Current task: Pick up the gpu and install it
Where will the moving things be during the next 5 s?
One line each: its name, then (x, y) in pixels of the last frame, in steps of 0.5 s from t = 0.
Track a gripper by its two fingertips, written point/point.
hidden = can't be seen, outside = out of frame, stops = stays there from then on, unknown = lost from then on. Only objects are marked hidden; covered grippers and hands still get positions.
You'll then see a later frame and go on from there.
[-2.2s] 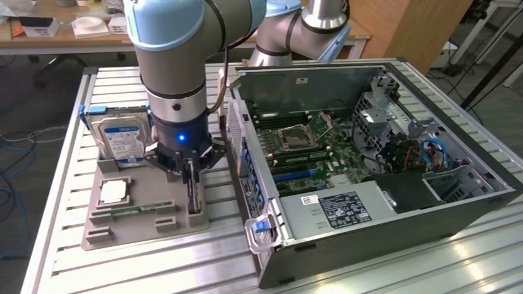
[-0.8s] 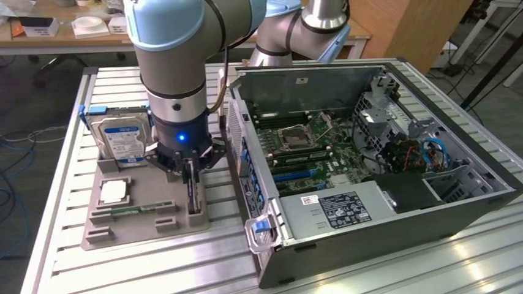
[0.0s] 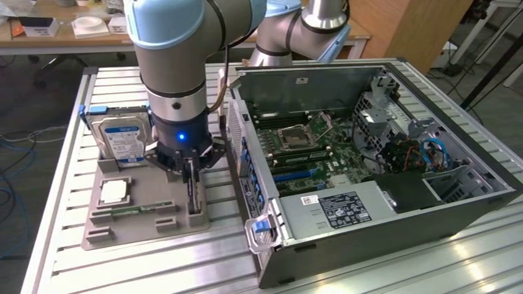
black graphics card: (192, 180) (192, 178) (191, 176) (190, 172) (189, 168) (189, 164) (188, 160) (188, 156) (187, 151) (186, 147) (186, 142)
gripper: (197, 179)/(188, 180) (196, 176)/(187, 177) (196, 173)/(187, 174) (196, 170)/(186, 171) (195, 167)/(186, 168) (195, 163)/(185, 164) (194, 159)/(184, 160) (194, 155)/(184, 156) (193, 151)/(183, 152) (193, 146)/(183, 147) (192, 141)/(182, 142)

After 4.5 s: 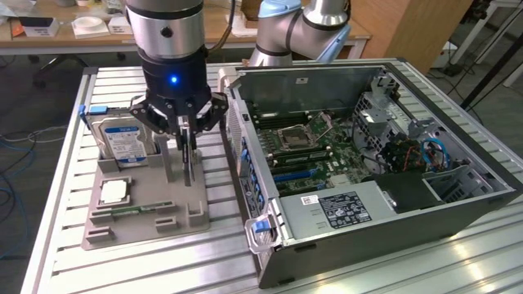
black graphics card: (186, 147) (186, 142) (185, 137) (184, 131) (184, 126) (184, 120) (183, 115) (183, 110) stops
gripper: (193, 146)/(183, 147) (192, 141)/(182, 142) (192, 136)/(181, 137) (191, 130)/(180, 131) (190, 124)/(179, 125) (190, 119)/(178, 120) (189, 113)/(178, 114) (189, 107)/(177, 108) stops

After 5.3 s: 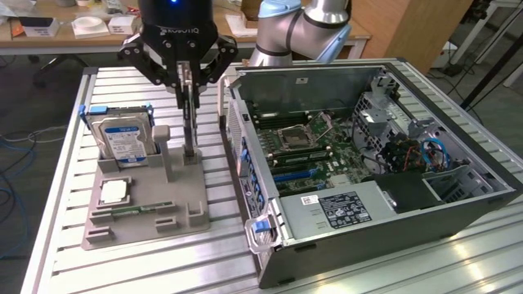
black graphics card: (189, 107) (195, 106) (201, 105) (209, 105) (215, 104) (221, 103) (228, 102) (235, 102) (242, 101) (249, 101) (256, 100)
gripper: (194, 106)/(182, 106) (199, 105)/(188, 106) (206, 105)/(194, 105) (212, 104)/(201, 105) (218, 104)/(207, 104) (225, 103)/(213, 104) (231, 103)/(220, 103) (238, 102)/(227, 102) (244, 101)/(233, 102) (251, 101)/(240, 101) (257, 100)/(246, 101)

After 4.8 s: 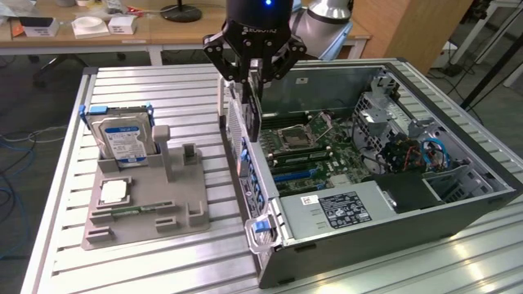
black graphics card: (253, 100) (260, 100) (267, 99) (273, 99) (280, 98) (286, 98) (292, 97) (299, 96) (304, 96) (309, 95) (313, 95)
gripper: (255, 100)/(244, 101) (261, 100)/(250, 100) (267, 99)/(257, 100) (274, 99)/(263, 99) (280, 98)/(270, 99) (286, 98)/(276, 98) (292, 97)/(282, 98) (298, 97)/(288, 97) (303, 96)/(293, 97) (308, 96)/(298, 97) (312, 96)/(303, 96)

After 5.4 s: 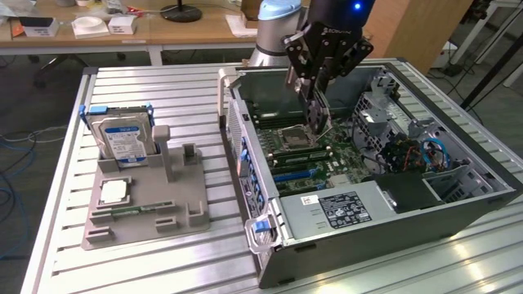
black graphics card: (316, 95) (320, 95) (324, 95) (326, 94) (328, 94) stops
gripper: (316, 95)/(307, 96) (320, 95)/(311, 96) (324, 95)/(315, 95) (328, 94)/(319, 95) (333, 94)/(324, 95) stops

